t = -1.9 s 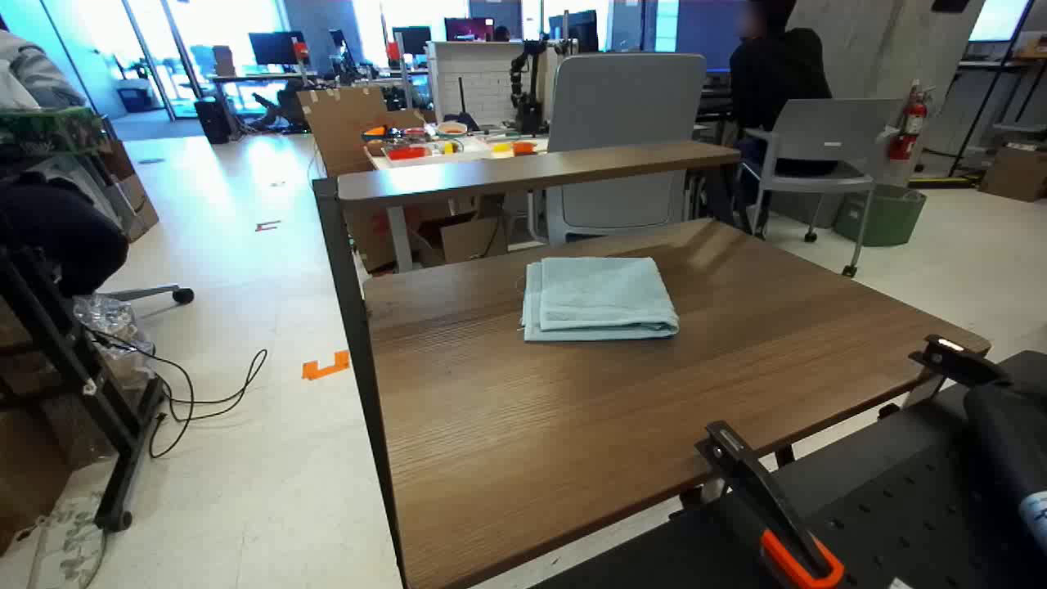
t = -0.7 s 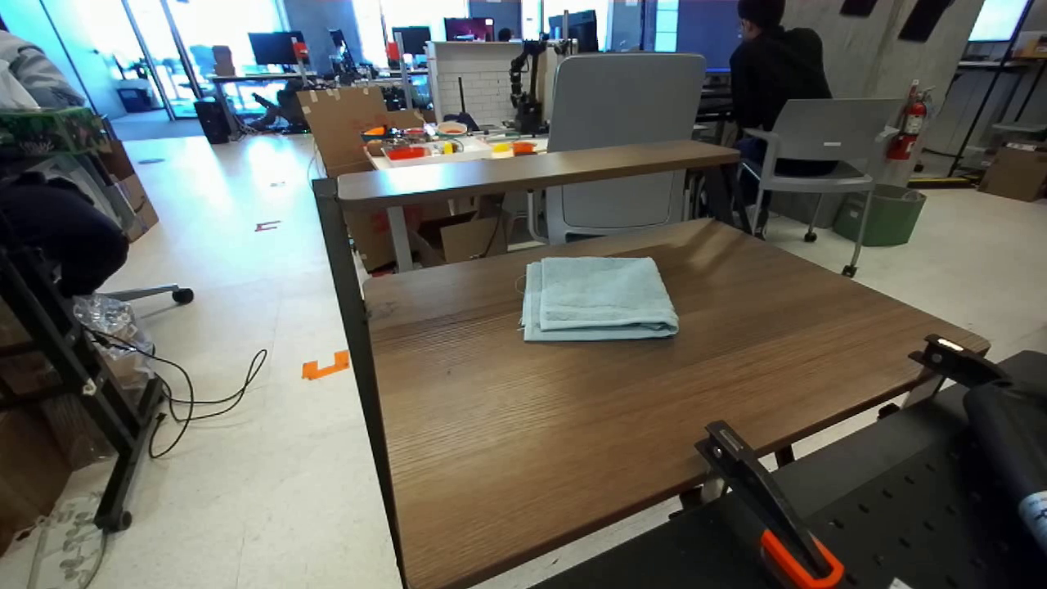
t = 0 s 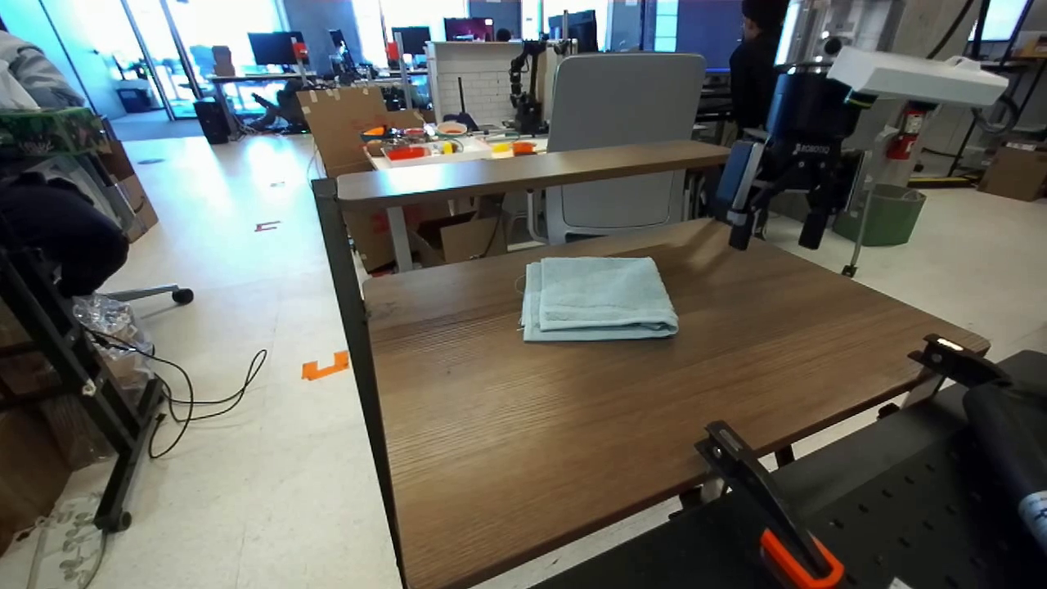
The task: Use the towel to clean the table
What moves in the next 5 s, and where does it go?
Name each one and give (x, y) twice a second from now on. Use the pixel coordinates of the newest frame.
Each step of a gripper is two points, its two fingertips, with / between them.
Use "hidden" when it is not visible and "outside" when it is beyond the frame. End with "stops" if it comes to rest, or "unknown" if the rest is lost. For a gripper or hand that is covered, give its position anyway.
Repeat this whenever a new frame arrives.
light blue folded towel: (597, 298) (597, 298) (597, 298) (594, 300) (592, 301) (655, 283) (671, 279) (672, 278) (677, 274) (702, 262) (738, 259)
gripper: (807, 247)/(742, 249) (813, 230)/(748, 231) (741, 230)/(679, 231) (645, 264)/(584, 266) (620, 303)/(560, 310) (673, 296)/(615, 301) (695, 299)/(637, 303) (695, 299)/(637, 303) (689, 296)/(631, 302) (729, 270)/(672, 277) (761, 269)/(704, 278)

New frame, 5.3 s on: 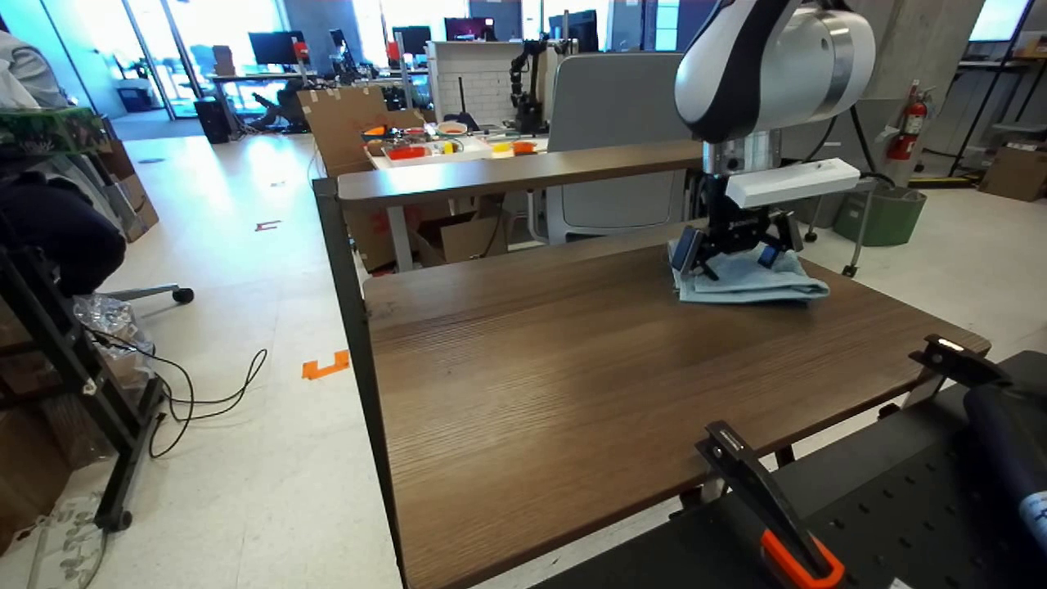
light blue folded towel: (743, 272) (767, 311) (663, 361) (588, 364) (565, 345) (540, 330) (528, 310) (542, 288) (617, 257) (663, 245) (679, 250)
gripper: (765, 284)/(710, 298) (793, 306)/(752, 332) (681, 366)/(646, 402) (600, 367)/(553, 400) (590, 347)/(541, 372) (576, 333)/(521, 341) (531, 328)/(470, 330) (565, 302)/(509, 302) (637, 272)/(587, 273) (680, 255)/(631, 262) (697, 262)/(647, 273)

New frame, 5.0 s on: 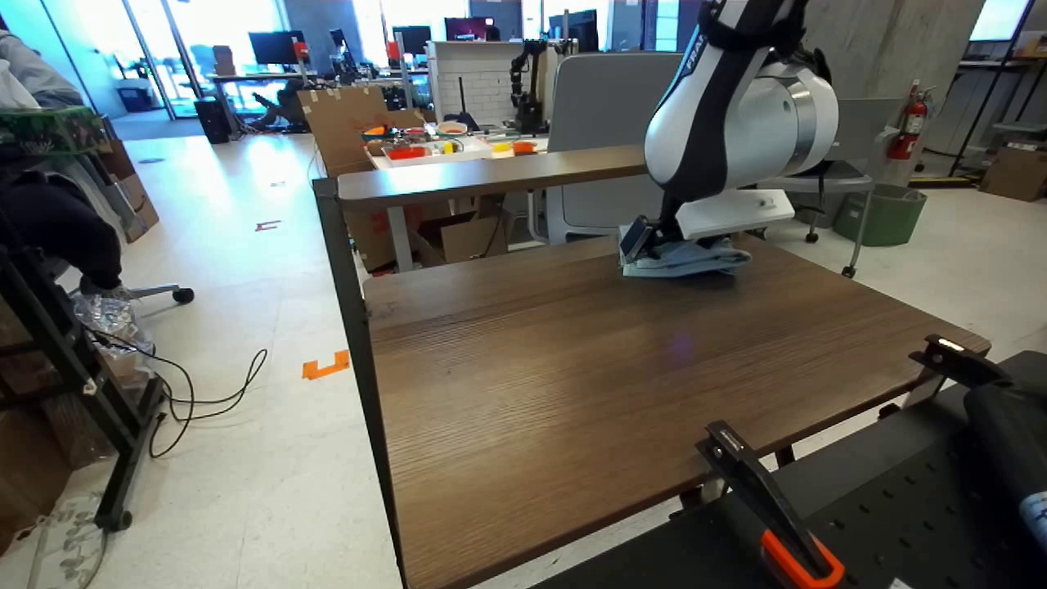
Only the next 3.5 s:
light blue folded towel: (679, 250) (696, 302) (715, 333) (794, 326) (898, 318) (845, 316) (709, 318) (647, 314)
gripper: (697, 262)/(647, 273) (708, 318)/(656, 337) (728, 342)/(677, 367) (803, 334)/(747, 358) (942, 322)/(876, 352) (887, 332)/(822, 352) (709, 341)/(645, 349) (668, 312)/(607, 317)

